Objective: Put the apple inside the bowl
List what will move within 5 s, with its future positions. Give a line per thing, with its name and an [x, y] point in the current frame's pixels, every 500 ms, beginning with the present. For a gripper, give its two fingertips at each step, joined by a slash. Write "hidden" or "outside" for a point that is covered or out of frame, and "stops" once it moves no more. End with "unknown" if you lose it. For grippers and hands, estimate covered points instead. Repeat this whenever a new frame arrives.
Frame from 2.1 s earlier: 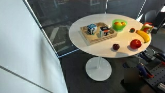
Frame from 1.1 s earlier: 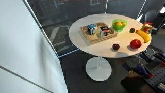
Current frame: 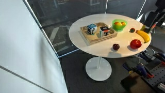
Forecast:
gripper: [158, 27]/[147, 32] [153, 28]/[141, 33] [151, 29]/[139, 33] [151, 30]/[139, 34] [147, 34]/[136, 38] [146, 35]/[135, 38] [145, 36]/[135, 40] [141, 38]/[131, 41] [138, 42]/[129, 46] [136, 44]/[129, 47] [140, 42]/[132, 44]

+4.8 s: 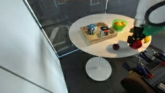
red apple: [136, 44] [137, 37] [135, 30] [132, 23] [129, 18] [126, 16] [124, 15] [122, 18] stops
gripper: [138, 43]/[130, 46] [140, 37]/[131, 40] [138, 29]/[130, 31] [135, 23]/[127, 25] [133, 18]/[124, 19] [130, 16]/[122, 17] [127, 16]/[119, 17] [126, 18]/[118, 20] [128, 17]/[119, 19] [131, 14]/[121, 17] [139, 11]/[128, 15]

